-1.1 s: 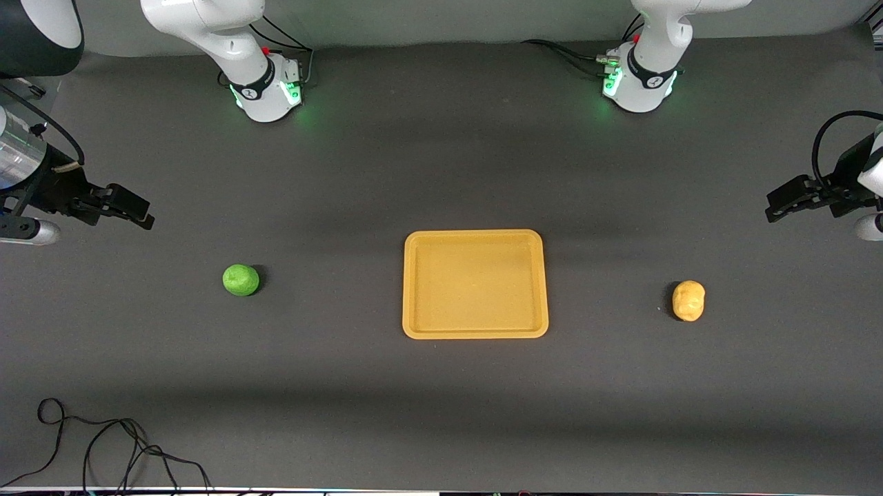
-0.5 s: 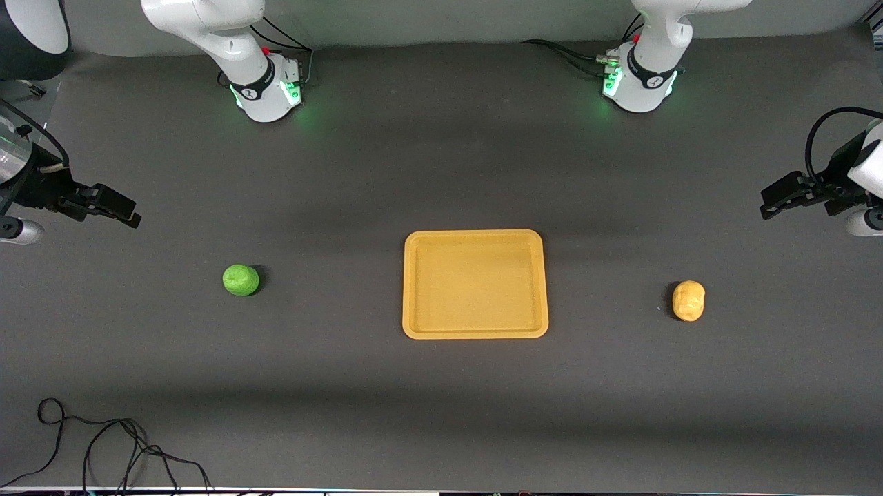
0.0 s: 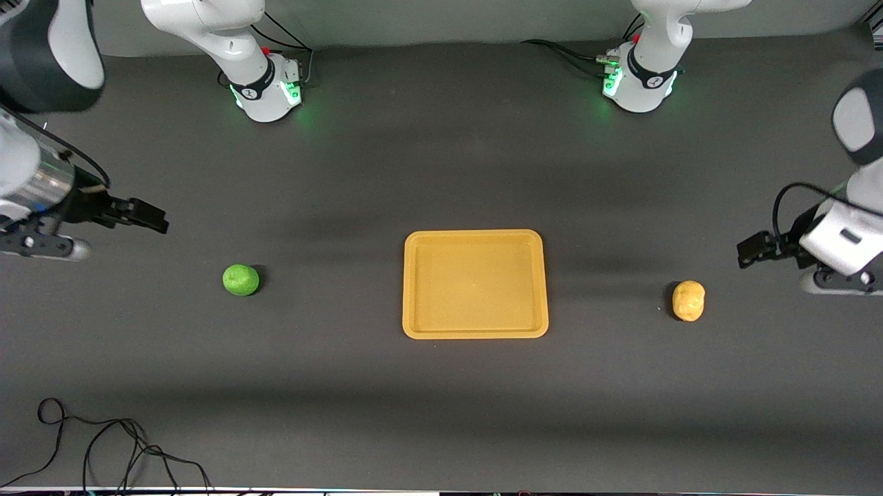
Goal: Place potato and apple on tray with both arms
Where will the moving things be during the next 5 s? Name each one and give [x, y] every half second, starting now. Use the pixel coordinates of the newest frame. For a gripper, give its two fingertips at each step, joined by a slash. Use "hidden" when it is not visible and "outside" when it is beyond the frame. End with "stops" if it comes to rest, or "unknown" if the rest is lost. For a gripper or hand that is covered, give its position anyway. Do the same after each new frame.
green apple: [240, 280] [240, 280] [240, 280] [237, 279] [229, 276] [254, 278] [300, 282] [352, 284] [384, 283] [412, 282] [432, 281]
yellow potato: [688, 300] [688, 300] [688, 300] [688, 301] [688, 302] [630, 281] [578, 262] hidden hidden [521, 276] [521, 276]
robot's left gripper: [743, 265]/[796, 265] [702, 299]/[746, 304] [667, 296]/[704, 300] [669, 297]/[707, 302] [673, 302]/[698, 305] [656, 282]/[684, 283] [531, 264]/[557, 262] [509, 274]/[533, 271] [506, 276]/[537, 272] [507, 280]/[545, 276] [603, 291]/[649, 286]
robot's right gripper: [118, 224]/[165, 229] [159, 268]/[202, 272] [202, 280]/[238, 284] [226, 283]/[258, 286] [219, 279]/[247, 282] [244, 283]/[275, 284] [282, 283]/[314, 287] [344, 285]/[375, 295] [371, 280]/[398, 294] [399, 275]/[427, 287] [435, 274]/[463, 282]

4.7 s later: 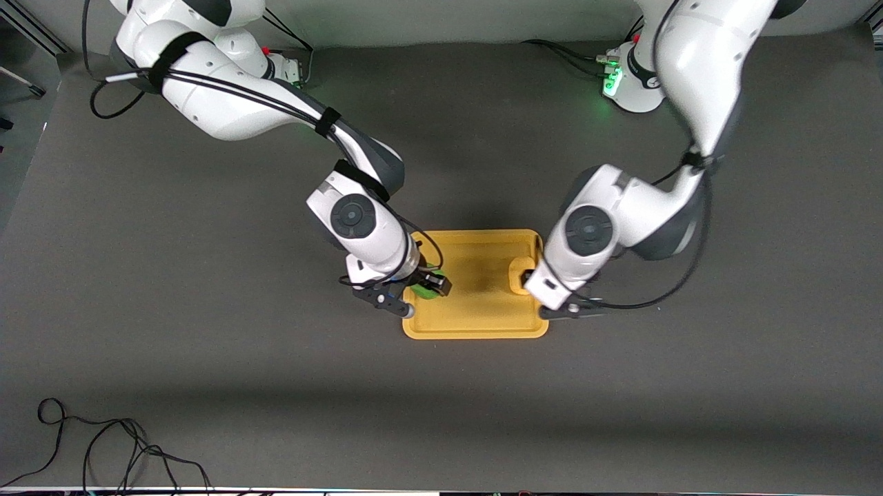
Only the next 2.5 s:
green apple: [428, 282] [436, 281] [445, 279] [454, 277] stops
robot's left gripper: [534, 286]/[574, 281] [662, 284]/[712, 281] [730, 249]/[786, 246] [733, 241]/[790, 240] [743, 239]/[800, 240] [743, 237]/[801, 239]
robot's right gripper: [414, 281]/[441, 292] [441, 271]/[468, 278] [439, 274]/[467, 282] [430, 281]/[464, 290] [377, 263]/[418, 273] [248, 268]/[294, 276]

